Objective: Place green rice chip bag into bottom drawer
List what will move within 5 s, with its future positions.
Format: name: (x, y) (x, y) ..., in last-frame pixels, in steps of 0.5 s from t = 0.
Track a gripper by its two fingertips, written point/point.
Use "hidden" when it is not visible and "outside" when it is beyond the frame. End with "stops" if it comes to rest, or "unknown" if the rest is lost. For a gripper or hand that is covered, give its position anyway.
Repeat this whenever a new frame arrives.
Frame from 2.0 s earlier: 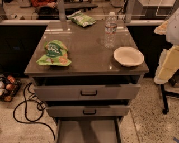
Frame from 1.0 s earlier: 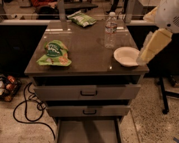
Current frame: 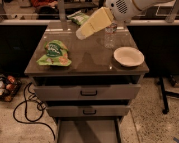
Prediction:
green rice chip bag: (55, 54) (55, 54) (55, 54) (55, 54) (55, 54) (55, 54) (52, 54) (51, 53) stops
robot gripper with yellow fingers: (79, 37)/(96, 6) (73, 38)/(90, 9) (66, 39)/(84, 12) (60, 48)/(84, 26) (55, 56)/(85, 42) (52, 56)/(83, 42) (47, 56)/(79, 44) (43, 54)/(77, 43) (41, 51)/(76, 41) (40, 49)/(76, 41) (40, 48)/(76, 41)

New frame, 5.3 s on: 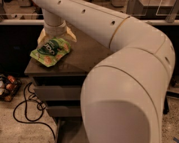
green rice chip bag: (51, 52) (51, 52) (51, 52) (53, 52) (55, 52) (55, 52) (55, 52) (56, 47) (57, 43) (62, 41) (71, 43)
robot gripper with yellow fingers: (39, 47)/(76, 41) (37, 48)/(74, 44) (35, 49)/(71, 48) (41, 50)/(68, 51) (48, 51)/(65, 53) (48, 51)/(65, 53) (48, 51)/(65, 53) (50, 46)/(65, 47) (52, 41)/(65, 41) (57, 40)/(70, 37) (65, 42)/(78, 39)

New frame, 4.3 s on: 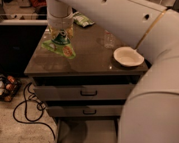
green rice chip bag: (60, 40) (68, 42) (75, 46) (80, 47) (87, 42) (96, 41) (103, 50) (109, 58) (110, 62) (113, 70) (119, 93)
robot gripper with yellow fingers: (54, 39)/(67, 37) (62, 41)/(75, 38) (69, 45)/(82, 40) (73, 47)/(86, 41) (81, 43)/(92, 37) (90, 43)/(100, 37) (97, 52)/(105, 45) (103, 60)/(109, 52) (104, 65)/(110, 56) (108, 72)/(113, 64) (115, 94)/(118, 85)

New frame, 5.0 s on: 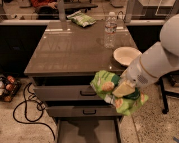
green rice chip bag: (119, 93) (117, 110) (116, 121) (114, 129) (112, 137) (103, 141) (98, 142) (95, 142) (89, 138) (85, 137) (84, 141)
robot gripper with yellow fingers: (115, 94)/(118, 85) (114, 112)/(117, 101) (113, 123)/(115, 112) (112, 132)/(113, 120) (111, 140)/(111, 128) (103, 142)/(103, 139) (99, 142)/(100, 142) (96, 142)/(96, 141) (89, 141)/(90, 135) (84, 140)/(85, 132) (83, 142)/(84, 136)

